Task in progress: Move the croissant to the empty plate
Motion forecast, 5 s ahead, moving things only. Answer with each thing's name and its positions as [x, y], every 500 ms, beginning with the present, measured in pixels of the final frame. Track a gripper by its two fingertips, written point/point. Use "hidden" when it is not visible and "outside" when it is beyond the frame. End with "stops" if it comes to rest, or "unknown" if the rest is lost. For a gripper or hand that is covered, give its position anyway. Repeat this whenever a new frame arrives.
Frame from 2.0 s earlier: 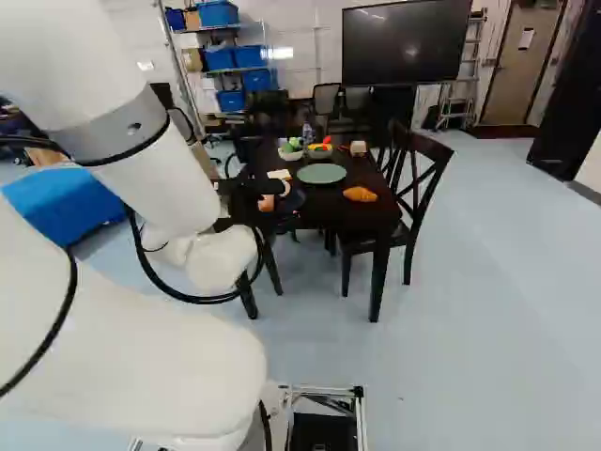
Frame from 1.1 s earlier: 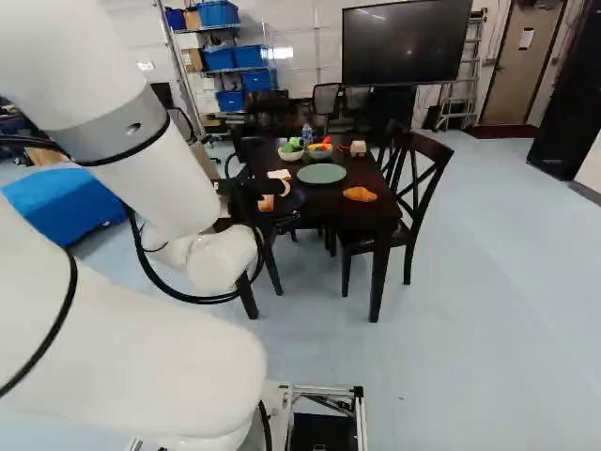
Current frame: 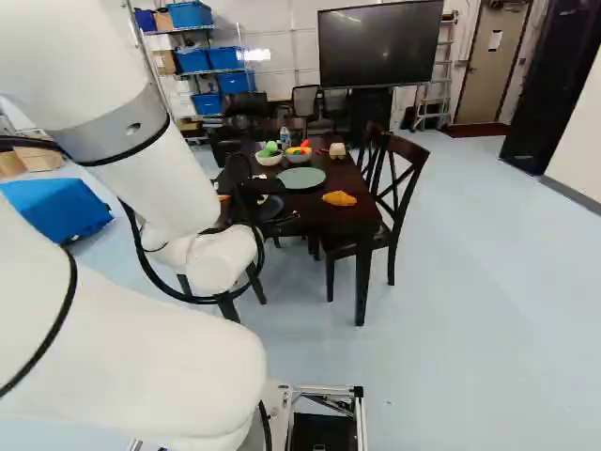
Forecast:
golden croissant: [339, 198] [314, 205] [305, 215] stops
black gripper with orange fingertips: [239, 216]/[296, 213] [239, 216]/[296, 213] [239, 216]/[296, 213] [239, 216]/[296, 213] [241, 213]/[298, 210] [243, 209]/[300, 205] [247, 204]/[301, 200] [251, 201]/[303, 197] [255, 200]/[306, 197] [260, 201]/[309, 200] [266, 201]/[312, 203]

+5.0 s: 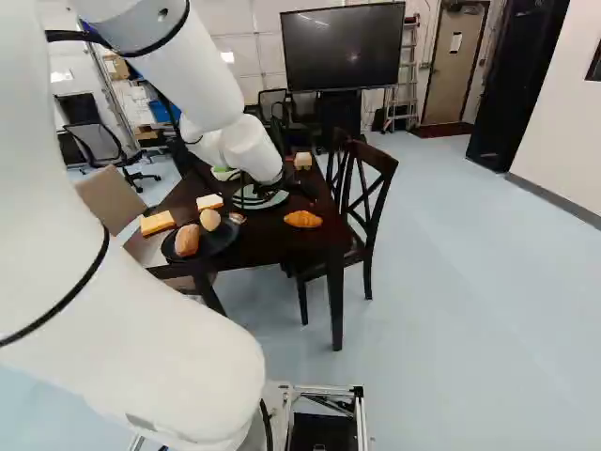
black gripper with orange fingertips: [266, 201]/[312, 203] [270, 200]/[314, 199] [273, 202]/[317, 197] [276, 208]/[320, 198] [279, 211]/[321, 201] [281, 214]/[319, 199] [283, 215]/[316, 197] [285, 214]/[314, 195] [285, 215]/[313, 196] [286, 221]/[313, 203] [288, 225]/[314, 206]

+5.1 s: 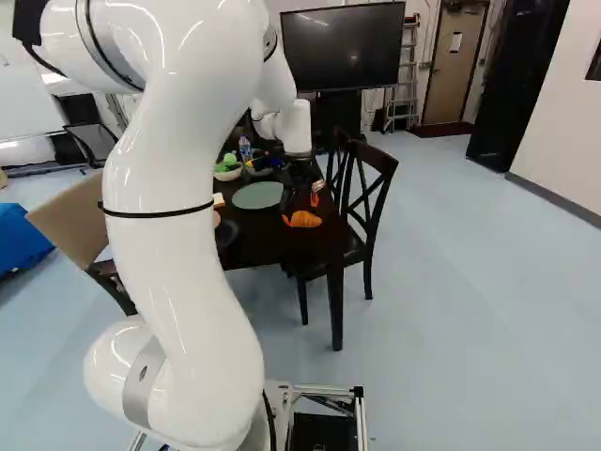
golden croissant: [302, 219] [302, 219] [302, 219] [302, 219] [302, 220] [302, 220] [301, 211] [295, 200] [286, 192] [277, 183] [270, 179]
black gripper with orange fingertips: [288, 225]/[315, 207] [289, 225]/[314, 209] [291, 225]/[312, 211] [293, 224]/[310, 213] [294, 224]/[309, 215] [293, 222]/[308, 214] [292, 214]/[307, 205] [287, 203]/[301, 195] [278, 194]/[292, 186] [269, 185]/[283, 176] [262, 182]/[275, 172]

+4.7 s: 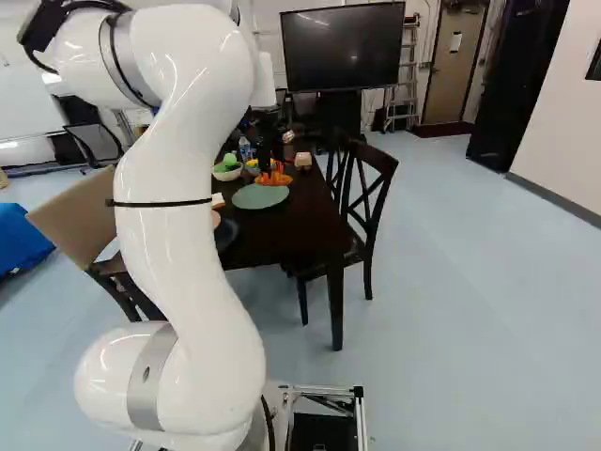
golden croissant: [273, 179] [267, 179] [266, 184] [267, 190] [267, 193] stops
black gripper with orange fingertips: [266, 181]/[279, 173] [259, 182]/[272, 172] [258, 187]/[270, 177] [260, 194]/[272, 183] [258, 197]/[274, 181] [256, 196]/[275, 178] [256, 191]/[274, 174] [254, 185]/[273, 168] [251, 181]/[271, 163] stops

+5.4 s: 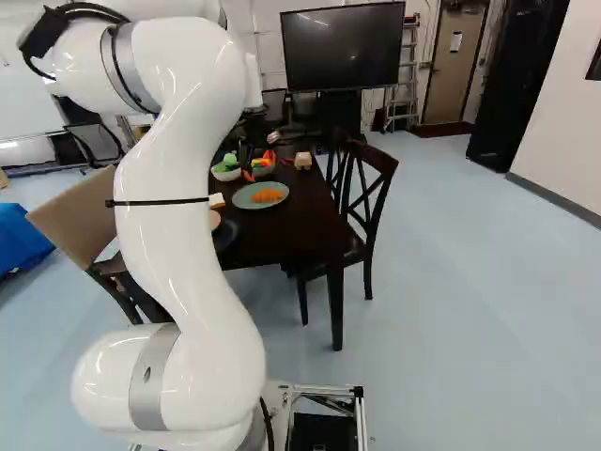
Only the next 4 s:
black gripper with orange fingertips: [252, 181]/[272, 162] [253, 185]/[277, 164] [255, 189]/[283, 168] [256, 195]/[288, 174] [254, 200]/[292, 181] [249, 204]/[295, 190] [245, 207]/[297, 198] [243, 211]/[296, 204] [240, 215]/[296, 211]

